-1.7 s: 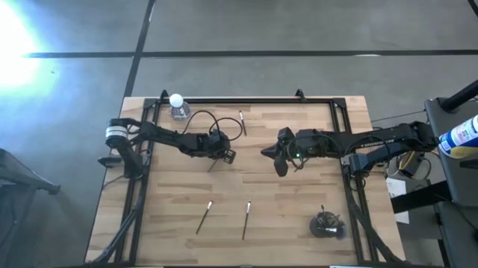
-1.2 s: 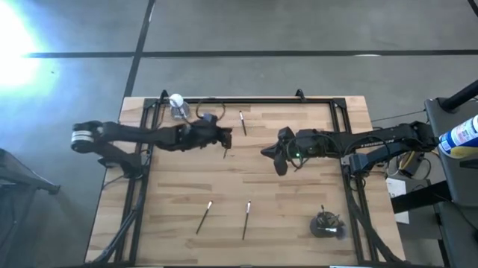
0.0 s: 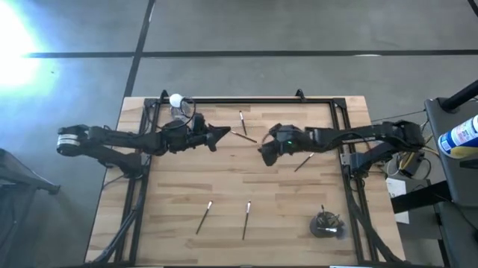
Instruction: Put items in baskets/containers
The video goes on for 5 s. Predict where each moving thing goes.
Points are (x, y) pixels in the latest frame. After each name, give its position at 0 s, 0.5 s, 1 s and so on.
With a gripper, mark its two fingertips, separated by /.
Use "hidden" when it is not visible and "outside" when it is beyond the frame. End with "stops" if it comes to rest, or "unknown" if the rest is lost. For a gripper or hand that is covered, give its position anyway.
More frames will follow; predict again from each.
thin black paintbrush: (243, 137) (243, 137) (240, 131) (236, 124) (232, 118) (229, 118) (228, 116) (231, 121) (235, 130) (236, 132) (242, 132)
robot's left gripper: (231, 128)/(231, 128) (215, 133)/(215, 133) (213, 133)/(213, 133) (212, 130)/(213, 130) (210, 120)/(210, 121) (226, 117)/(226, 119) (235, 120)/(235, 122) (237, 127)/(237, 127) (240, 135)/(240, 136) stops
robot's right gripper: (258, 150)/(262, 146) (253, 140)/(256, 136) (253, 141)/(253, 140) (250, 139)/(250, 139) (240, 128)/(240, 128) (237, 131)/(237, 131) (236, 130)/(236, 130) (247, 128)/(248, 125) (239, 123)/(242, 118) (229, 125)/(231, 120) (231, 123)/(231, 122)

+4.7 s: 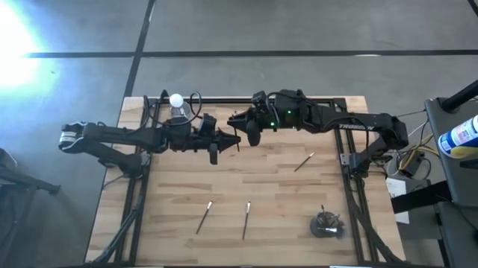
thin black paintbrush: (236, 132) (246, 131) (289, 160) (315, 194) (323, 209) (324, 212) (326, 215) (328, 217) stops
robot's left gripper: (240, 139)/(240, 139) (239, 136)/(240, 138) (239, 136)/(240, 140) (238, 138)/(239, 142) (237, 140)/(239, 143) (237, 139)/(239, 142) (237, 138)/(238, 141) (234, 141)/(236, 144) (226, 159)/(226, 159) (211, 178)/(211, 178) (205, 197)/(208, 198)
robot's right gripper: (228, 123)/(230, 120) (242, 122)/(242, 122) (282, 153)/(282, 153) (309, 189)/(309, 189) (314, 200)/(314, 200) (315, 204)/(315, 203) (317, 208)/(318, 205) (315, 207)/(316, 203) (294, 174)/(294, 174) (292, 160)/(292, 160) (287, 158)/(287, 158)

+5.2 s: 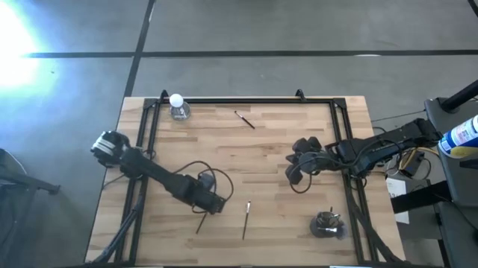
thin black paintbrush: (204, 217) (202, 217) (200, 216) hidden (249, 166) (256, 163) (261, 163) (286, 166) (310, 189) (322, 213) (325, 220)
robot's left gripper: (209, 199)/(214, 201) (208, 201)/(213, 202) (207, 197)/(207, 197) (231, 168)/(231, 168) (251, 149)/(251, 149) (257, 148)/(257, 148) (257, 148)/(257, 148) (255, 149)/(256, 151) (255, 152)/(255, 154) stops
robot's right gripper: (286, 159)/(286, 158) (286, 159)/(286, 159) (286, 159)/(286, 159) (285, 160)/(285, 160) (272, 166)/(272, 164) (258, 159)/(258, 154) (251, 158)/(251, 157) (280, 155)/(280, 155) (305, 185)/(305, 184) (314, 204)/(314, 204) (312, 210)/(312, 210)

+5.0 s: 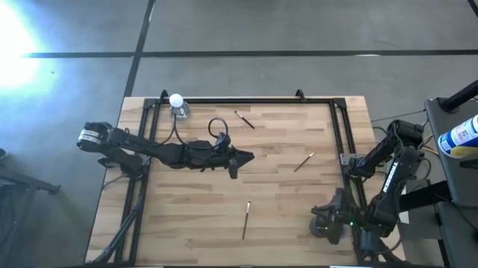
thin black paintbrush: (305, 162) (305, 162) (305, 162) (305, 162) (305, 162) (305, 162) (306, 162) (307, 162) (298, 153) (282, 135) (263, 122)
robot's left gripper: (253, 154)/(254, 156) (253, 155)/(254, 157) (250, 154)/(251, 156) (241, 152)/(241, 152) (220, 144)/(220, 144) (213, 146)/(213, 146) (213, 145)/(213, 145) (212, 143)/(212, 143) (212, 143)/(212, 143) (213, 140)/(213, 140) (226, 132)/(226, 133)
robot's right gripper: (312, 210)/(312, 210) (313, 214)/(315, 210) (316, 193)/(316, 192) (307, 150)/(307, 150) (300, 147)/(304, 148) (309, 153)/(315, 155) (308, 153)/(313, 156) (310, 154)/(311, 154) (298, 145)/(299, 146) (282, 123)/(282, 123) (266, 108)/(267, 108)

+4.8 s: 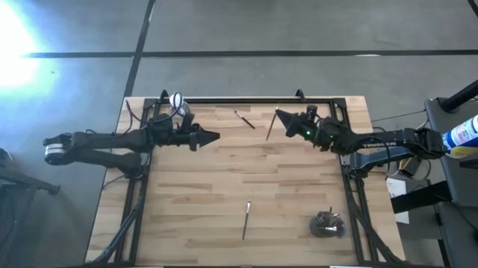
thin black paintbrush: (272, 124) (251, 121) (238, 120) (237, 121) (237, 123) (238, 123) (252, 128) (285, 163) (314, 206) (322, 212) hidden
robot's left gripper: (219, 135)/(219, 137) (235, 130)/(235, 132) (238, 136)/(237, 138) (238, 137)/(238, 137) (237, 136)/(237, 137) (237, 137)/(237, 137) (237, 137)/(237, 140) (237, 138)/(237, 141) stops
robot's right gripper: (276, 111)/(276, 111) (249, 109)/(249, 109) (236, 109)/(236, 108) (239, 114)/(241, 113) (239, 117)/(245, 113) (234, 111)/(236, 109) (249, 112)/(249, 111) (275, 155)/(275, 155) (308, 196)/(308, 196) (315, 204)/(315, 203) (310, 214)/(310, 214)

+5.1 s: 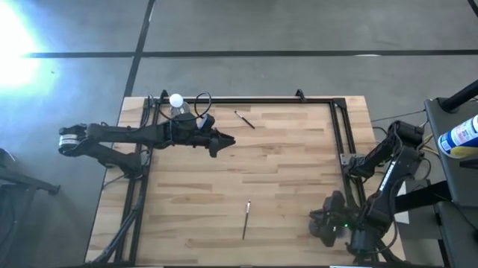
thin black paintbrush: (245, 120) (245, 120) (245, 120) (245, 120) (245, 120) (245, 120) (244, 120) (235, 120) (227, 116) (218, 111) (219, 113)
robot's left gripper: (234, 139)/(235, 142) (234, 139)/(235, 142) (229, 144)/(229, 144) (213, 140)/(213, 140) (208, 140)/(208, 140) (208, 140)/(208, 140) (207, 137)/(207, 137) (207, 129)/(207, 130) (207, 117)/(206, 117) (221, 115)/(221, 117) (223, 117)/(223, 117)
robot's right gripper: (310, 215)/(310, 214) (314, 223)/(316, 217) (300, 191)/(301, 189) (259, 147)/(259, 147) (254, 128)/(256, 127) (252, 128)/(255, 125) (255, 129)/(255, 129) (239, 126)/(239, 126) (228, 126)/(229, 126) (226, 128)/(226, 128) (225, 130)/(225, 130)

